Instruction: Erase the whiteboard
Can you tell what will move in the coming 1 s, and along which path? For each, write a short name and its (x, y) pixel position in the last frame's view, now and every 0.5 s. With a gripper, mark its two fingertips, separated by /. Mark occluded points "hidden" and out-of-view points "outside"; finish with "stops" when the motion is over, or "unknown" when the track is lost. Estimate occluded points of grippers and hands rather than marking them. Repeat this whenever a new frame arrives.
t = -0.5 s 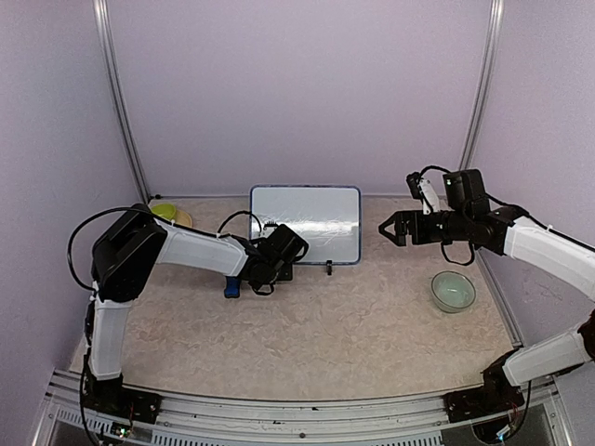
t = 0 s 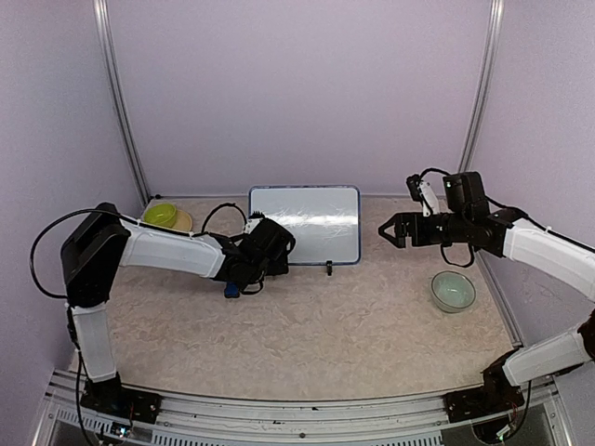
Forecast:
robot's left gripper: (250, 259)/(280, 256) (202, 230)/(238, 224) (179, 226)/(214, 216)
robot's right gripper: (381, 229)/(408, 228) (393, 243)/(423, 240) (421, 229)/(454, 228)

